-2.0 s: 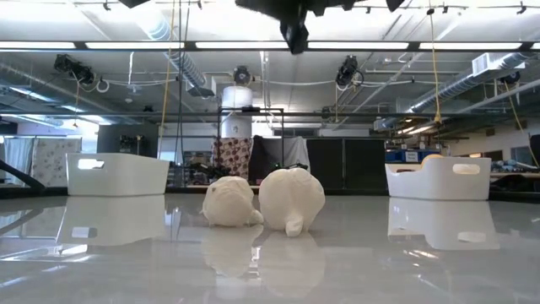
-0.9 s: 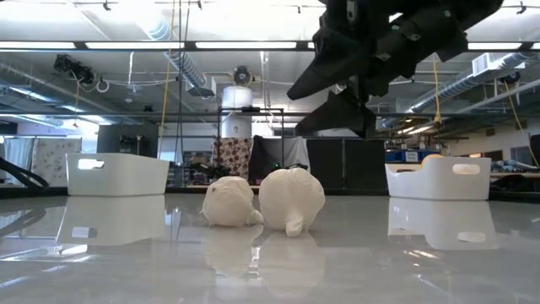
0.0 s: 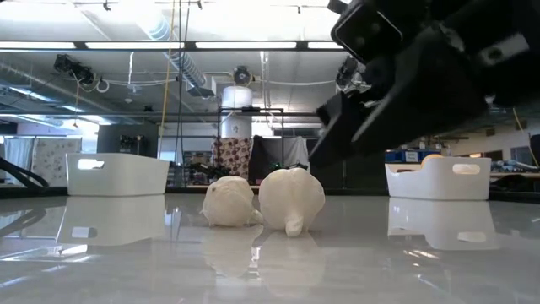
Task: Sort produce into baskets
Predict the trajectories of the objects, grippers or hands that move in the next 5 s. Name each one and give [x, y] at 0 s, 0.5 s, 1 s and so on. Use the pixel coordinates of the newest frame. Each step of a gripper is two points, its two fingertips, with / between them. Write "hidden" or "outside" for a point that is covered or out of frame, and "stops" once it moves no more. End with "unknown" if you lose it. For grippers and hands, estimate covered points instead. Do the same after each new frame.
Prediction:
small white garlic bulb: [230, 202] [230, 202] [220, 201] [184, 199] [185, 199] [183, 194] [182, 155] [183, 85] [184, 49] [184, 33] [182, 15]
large white garlic bulb: [292, 201] [292, 201] [267, 198] [221, 197] [229, 199] stops
robot's left gripper: outside [80, 18]/outside [112, 49]/[118, 2] [120, 62]/[130, 19] [106, 79]/[88, 33] [84, 123]/[62, 86] [99, 130]/[106, 94] [165, 73]/[191, 30] [177, 45]/[202, 3] [167, 33]/outside [189, 21]/outside
robot's right gripper: [353, 149]/[312, 164] [328, 208]/[280, 211] [289, 188]/[271, 194] [245, 153]/[244, 154] [246, 161]/[235, 175] [172, 205]/[172, 215] [174, 142]/[175, 151] [176, 86]/[178, 89] [177, 42]/[181, 46] [174, 14]/[180, 19] [175, 7]/[181, 12]

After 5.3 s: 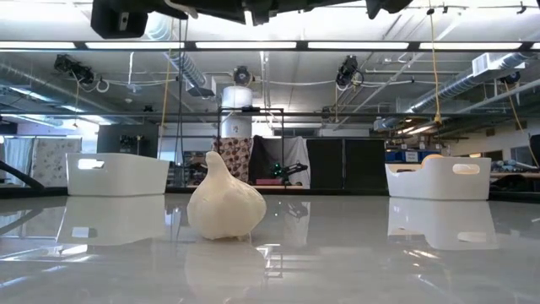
large white garlic bulb: [226, 202] [226, 202] [226, 202] [226, 202] [226, 202] [226, 202] [226, 202] [216, 196] [203, 189] [173, 126] [176, 101]
robot's left gripper: [188, 21]/outside [189, 24]/[198, 2] [54, 6]/outside outside outside outside [5, 53]/outside [88, 59]/outside [105, 128]/[86, 74] [127, 122]/[121, 83] [138, 115]/[136, 91]
robot's right gripper: outside/[181, 5] [176, 13]/[188, 26] [204, 83]/[217, 114] [215, 92]/[226, 126] [226, 117]/[237, 140] [270, 126]/[251, 149] [276, 117]/[231, 147] [241, 183]/[211, 197] [227, 191]/[210, 202] [178, 116]/[178, 132] [185, 91]/[186, 115]

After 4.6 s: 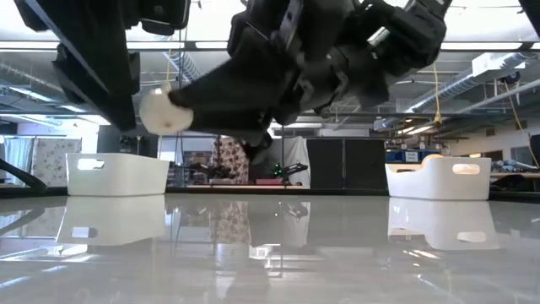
large white garlic bulb: [166, 111] [179, 99] [179, 81] [179, 72] [113, 68] [15, 59] hidden hidden hidden hidden hidden
robot's left gripper: [132, 128]/[128, 94] [157, 98]/[152, 73] [185, 93]/[180, 72] [202, 84]/[200, 66] [168, 91]/[161, 78] outside outside outside outside [104, 30]/outside [206, 18]/outside
robot's right gripper: [174, 103]/[174, 121] [186, 86]/[187, 110] [188, 58]/[188, 84] [187, 51]/[187, 76] [189, 34]/[187, 78] [209, 41]/[209, 104] [226, 24]/[225, 93] [309, 5]/[306, 70] outside/[530, 91] outside outside

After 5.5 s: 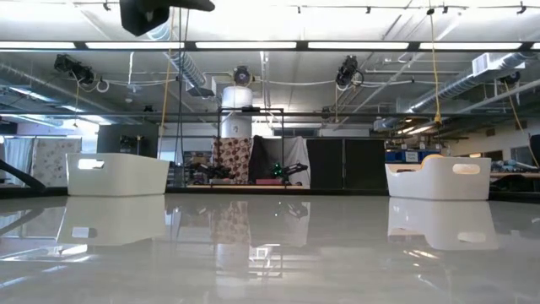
white garlic bulb: hidden hidden hidden [285, 36] [270, 22] [270, 16] [270, 25] hidden hidden hidden hidden
robot's left gripper: [213, 10]/outside [223, 8]/outside [252, 32]/outside [265, 38]/outside [265, 54]/outside [268, 47]/[286, 6] [272, 39]/[280, 19] [100, 44]/[102, 21] outside outside outside
robot's right gripper: outside [480, 149]/[465, 150] [324, 68]/[321, 75] [287, 55]/[287, 61] [266, 36]/[268, 40] [266, 27]/[267, 31] [266, 25]/[271, 39] [310, 93]/[319, 107] [306, 98]/[315, 114] [308, 96]/[315, 115] [305, 83]/[311, 105]

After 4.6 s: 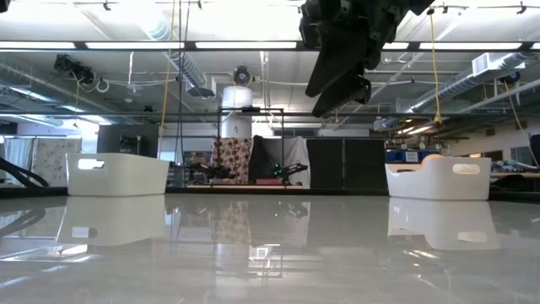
robot's left gripper: outside outside outside [236, 9]/outside outside [208, 27]/[208, 26] [172, 40]/[172, 39] [163, 48]/[162, 48] [134, 39]/[134, 39] [148, 59]/[148, 59] [148, 80]/[148, 80]
robot's right gripper: [309, 96]/[315, 116] [302, 65]/[308, 89] [309, 4]/[310, 16] outside outside outside outside [424, 30]/[424, 30] [426, 26]/[425, 27] [424, 28]/[423, 29] [422, 47]/[421, 47]

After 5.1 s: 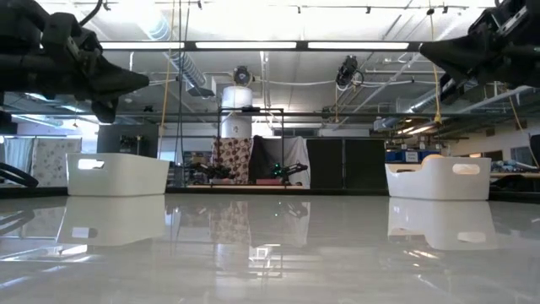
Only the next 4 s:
robot's right gripper: [420, 51]/[420, 51] [426, 67]/[425, 68] [428, 77]/[425, 82] stops

